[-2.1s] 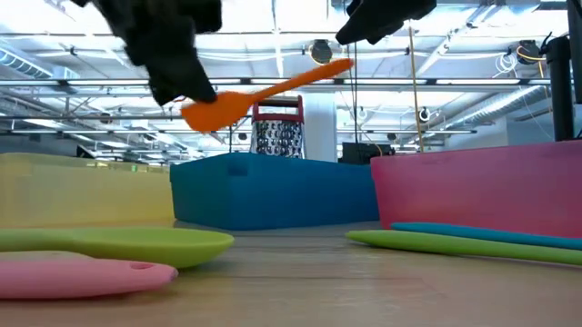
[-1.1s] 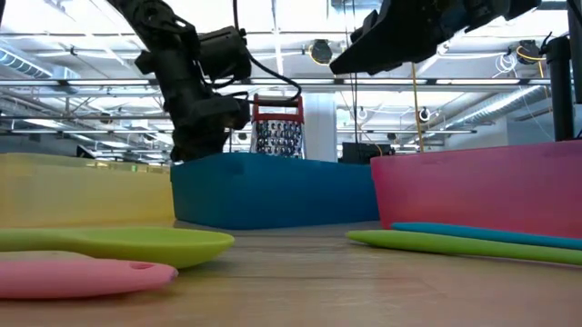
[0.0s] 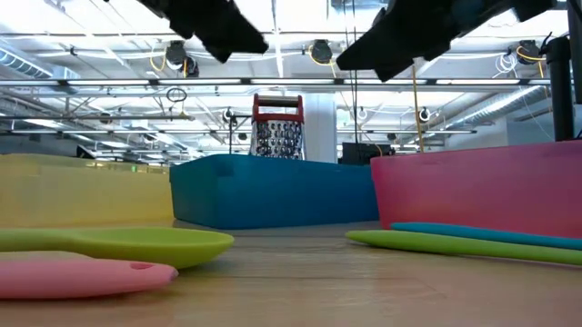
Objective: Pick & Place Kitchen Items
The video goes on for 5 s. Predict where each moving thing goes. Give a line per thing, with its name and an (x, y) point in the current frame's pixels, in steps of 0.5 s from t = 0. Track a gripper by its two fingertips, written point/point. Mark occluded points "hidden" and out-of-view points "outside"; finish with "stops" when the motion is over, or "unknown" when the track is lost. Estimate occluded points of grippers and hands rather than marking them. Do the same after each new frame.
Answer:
robot's left gripper: (265, 46)/(261, 39) (333, 104)/(332, 104) (371, 160)/(371, 160) (382, 150)/(382, 149) (379, 184)/(378, 184) (380, 224)/(379, 224) (372, 231)/(371, 232) (373, 233)/(372, 233) (368, 238)/(368, 238) (365, 249)/(365, 249) (371, 244)/(371, 244)
robot's right gripper: (335, 65)/(335, 65) (384, 77)/(384, 77) (522, 101)/(522, 101) outside outside outside outside outside outside outside outside

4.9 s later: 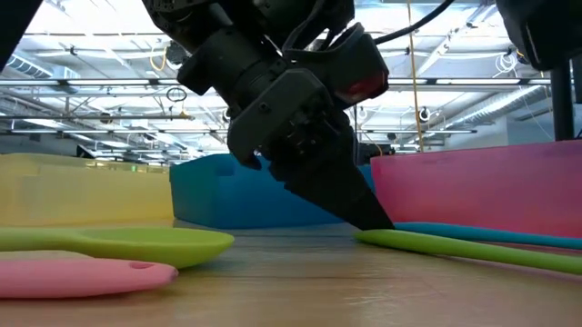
robot's left gripper: (370, 245)/(370, 245) (372, 185)/(372, 185) (377, 189)/(376, 189) (391, 193)/(383, 195) (425, 239)/(406, 250) (401, 258)/(395, 261) (420, 248)/(417, 252) (428, 245)/(427, 248) (428, 246)/(428, 247) (420, 255)/(420, 255) (422, 251)/(422, 252)

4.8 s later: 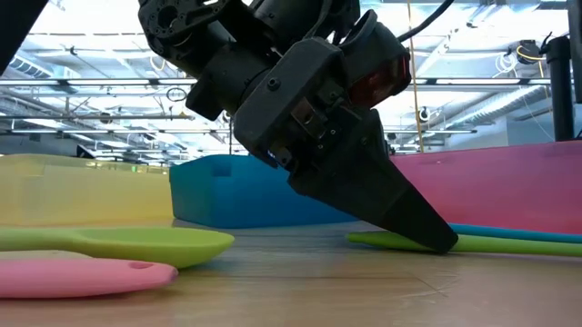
green spatula: (476, 243) (476, 243) (476, 243) (476, 242) (472, 233) (469, 231) (454, 212) (347, 154) (274, 130) hidden hidden
teal spatula: (497, 233) (497, 233) (497, 233) (497, 231) (497, 229) (497, 225) (496, 223) (493, 221) stops
robot's left gripper: (422, 251)/(422, 252) (420, 252)/(420, 253) (424, 246)/(424, 247) (426, 241)/(428, 239) (412, 240)/(414, 234) (408, 219)/(409, 206) (380, 94)/(375, 73) (265, 82)/(267, 80) (169, 77)/(173, 76) (153, 64)/(157, 61) (153, 63)/(158, 60)
robot's right gripper: outside outside outside outside outside outside outside (385, 169)/(384, 167) (306, 111)/(305, 109) (300, 159)/(298, 157) (306, 184)/(304, 182)

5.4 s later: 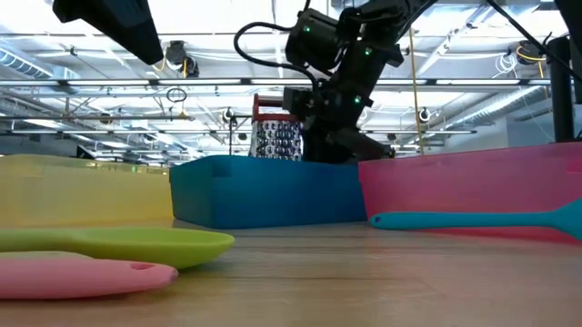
teal spatula: (491, 220) (491, 220) (491, 220) (491, 220) (491, 220) (491, 220) (489, 220) (487, 220) (484, 220) (450, 183) (408, 137)
robot's left gripper: (152, 64)/(157, 61) (110, 99)/(111, 98) (111, 99)/(105, 95) (151, 53)/(139, 46) (182, 69)/(174, 63) (213, 87)/(209, 83) (223, 93)/(219, 91) (227, 97)/(225, 95) stops
robot's right gripper: (306, 185)/(302, 180) (298, 141)/(294, 137) (297, 65)/(287, 67) (284, 12)/(275, 29) (419, 13)/(397, 59) outside/(559, 81) outside outside outside outside outside

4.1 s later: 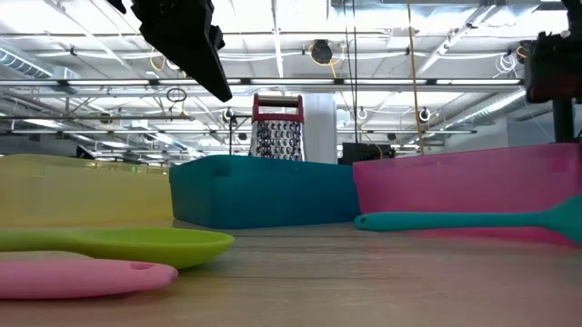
teal spatula: (484, 220) (442, 174) (399, 128) (346, 87) (286, 87) (280, 111) hidden hidden hidden hidden hidden
robot's left gripper: (229, 98)/(226, 96) (229, 98)/(226, 96) (229, 98)/(227, 96) (229, 83)/(227, 80) (186, 94)/(188, 91) (175, 88)/(177, 85) (176, 88)/(179, 84) (122, 99)/(123, 93) outside outside (43, 61)/outside
robot's right gripper: outside outside outside (404, 131)/(402, 132) (335, 107)/(334, 105) (326, 146)/(325, 144) (340, 177)/(335, 169) (296, 123)/(297, 118) (283, 59)/(281, 71) (291, 58)/(285, 69) (291, 58)/(285, 69)

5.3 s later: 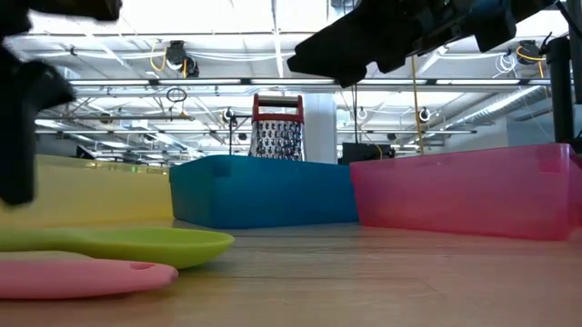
green spoon: (114, 245) (115, 229) (116, 213) (104, 151) (93, 106) (101, 170) (105, 189) (105, 189) (105, 189) (105, 189) (106, 173)
robot's left gripper: (25, 200)/outside outside (26, 245)/(12, 250) (95, 124)/(94, 124) (107, 107)/(110, 109) (77, 166)/(78, 167) (100, 148)/(102, 149) (150, 120)/(152, 119) (161, 137)/(163, 137) (167, 148)/(172, 150) (167, 151)/(173, 153)

